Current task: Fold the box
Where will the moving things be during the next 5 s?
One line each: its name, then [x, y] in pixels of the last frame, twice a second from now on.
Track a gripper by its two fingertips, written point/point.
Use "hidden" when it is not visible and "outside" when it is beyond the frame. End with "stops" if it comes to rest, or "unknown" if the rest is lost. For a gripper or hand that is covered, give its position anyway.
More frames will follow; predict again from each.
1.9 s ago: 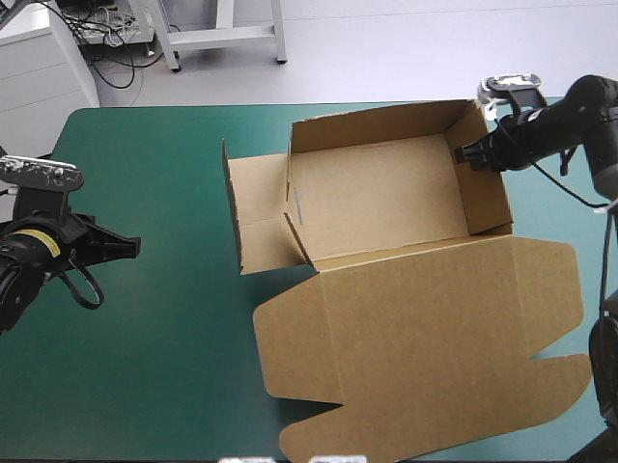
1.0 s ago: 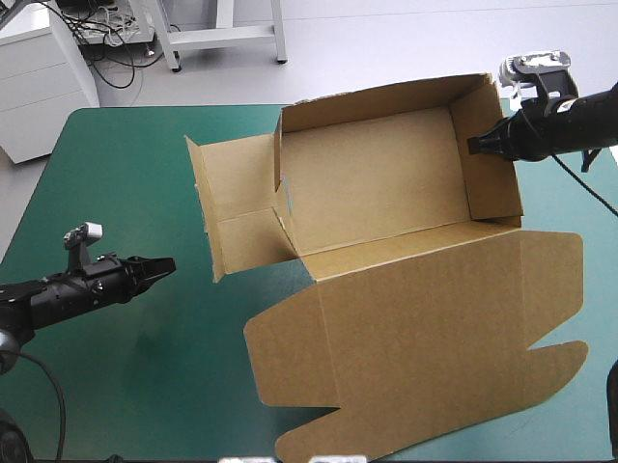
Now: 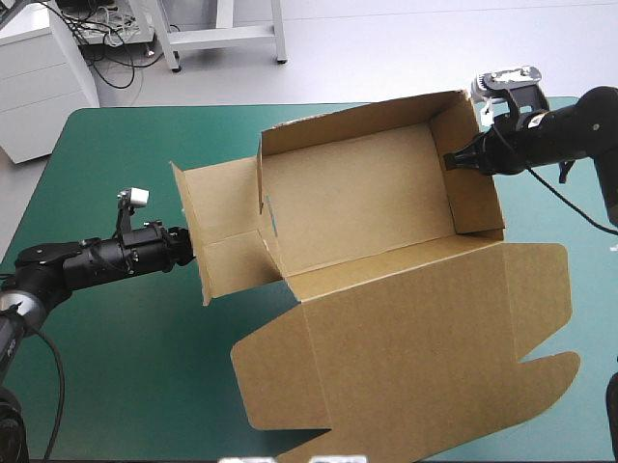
brown cardboard box: [383, 276] [378, 272] [371, 268] [361, 264] [350, 253] [347, 247] [350, 246] [352, 245] [356, 265] [351, 317] [345, 325]
left gripper: [230, 241]/[229, 235] [237, 225]/[236, 219] [254, 210]/[252, 201] [255, 210]/[254, 201] [256, 192]/[256, 183] [260, 179]/[258, 173] [263, 177]/[258, 173] [267, 174]/[259, 173] [269, 185]/[261, 184] [271, 222]/[263, 221] [267, 232]/[260, 231]
right gripper: [466, 173]/[473, 171] [456, 167]/[463, 165] [438, 162]/[445, 161] [430, 160]/[437, 159] [428, 154]/[435, 153] [430, 150]/[437, 150] [434, 150]/[441, 150] [438, 151]/[445, 151] [440, 165]/[447, 165] [426, 210]/[434, 210] [419, 223]/[426, 223]

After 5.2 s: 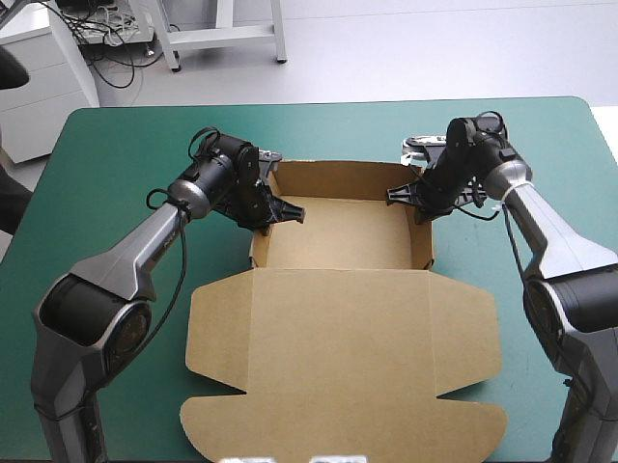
brown cardboard box: [344, 325] [343, 324] [343, 324] [343, 324] [343, 324] [343, 324] [343, 324] [351, 327] [378, 327] [439, 311] [504, 285]
left gripper: [267, 233]/[259, 232] [278, 239]/[254, 233] [284, 235]/[248, 226] [275, 213]/[242, 203] [245, 191]/[217, 178] [188, 274]/[171, 241] [164, 395]/[147, 358] [160, 427]/[143, 392] stops
right gripper: [417, 224]/[425, 224] [405, 231]/[431, 228] [396, 232]/[439, 228] [398, 221]/[449, 214] [403, 210]/[455, 204] [403, 210]/[455, 204] [399, 216]/[451, 210] [409, 225]/[437, 222] [427, 223]/[434, 221] [475, 203]/[481, 201] [572, 194]/[573, 193]

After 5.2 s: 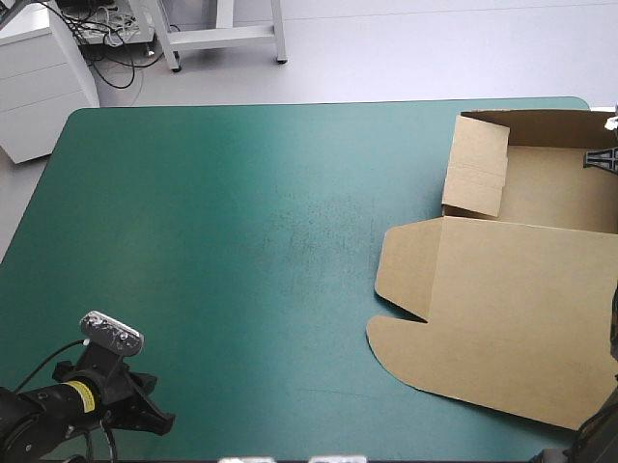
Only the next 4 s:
right gripper: [616, 189]/[616, 189] [605, 184]/[616, 189] [612, 174]/[616, 179] [600, 168]/[616, 174] [564, 224]/[587, 218] [521, 312]/[538, 288] [489, 399]/[500, 358] [492, 442]/[504, 393] [490, 447]/[502, 398]

